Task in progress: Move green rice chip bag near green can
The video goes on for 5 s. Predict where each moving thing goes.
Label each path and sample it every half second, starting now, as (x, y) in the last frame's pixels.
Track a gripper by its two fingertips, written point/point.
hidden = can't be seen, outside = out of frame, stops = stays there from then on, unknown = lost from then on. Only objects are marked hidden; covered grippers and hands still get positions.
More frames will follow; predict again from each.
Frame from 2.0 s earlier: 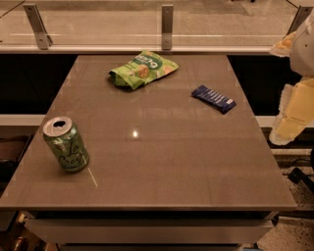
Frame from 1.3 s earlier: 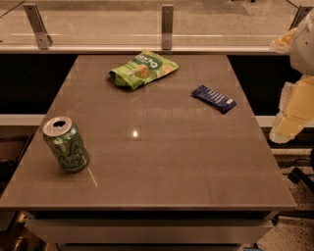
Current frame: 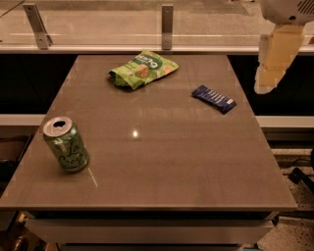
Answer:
robot gripper: (262, 91)/(248, 0) (249, 72)/(234, 0) (229, 63)/(213, 0) (205, 59)/(188, 0) (198, 58)/(181, 0) (192, 64)/(172, 3) (185, 72)/(163, 13) (175, 76)/(153, 20) (161, 77)/(137, 26) (158, 80)/(132, 33) (156, 83)/(132, 38)

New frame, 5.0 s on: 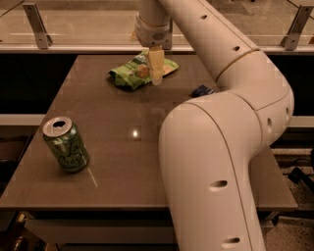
robot gripper: (156, 83)/(132, 38) (156, 86)/(130, 44) (152, 90)/(126, 51) (145, 87)/(128, 62) (141, 83)/(131, 67) (140, 81)/(132, 68) (139, 80)/(132, 67) (138, 79)/(131, 66) (140, 79)/(132, 65) (142, 80)/(133, 64) (145, 82)/(135, 64)

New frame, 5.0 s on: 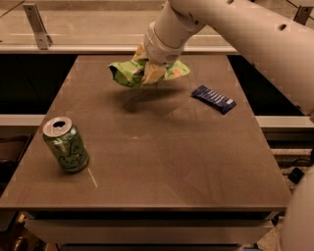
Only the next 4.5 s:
green rice chip bag: (147, 72) (150, 76) (154, 84) (156, 94) (153, 105) (148, 116) (146, 127) (145, 127) (145, 126) (144, 137)
robot gripper: (145, 82)/(135, 64) (147, 88)/(136, 67) (149, 97)/(139, 71) (150, 108)/(140, 79) (147, 120)/(138, 90) (140, 132)/(133, 103) (136, 144)/(130, 115) (135, 143)/(129, 114) (134, 143)/(129, 113) (142, 162)/(128, 90)

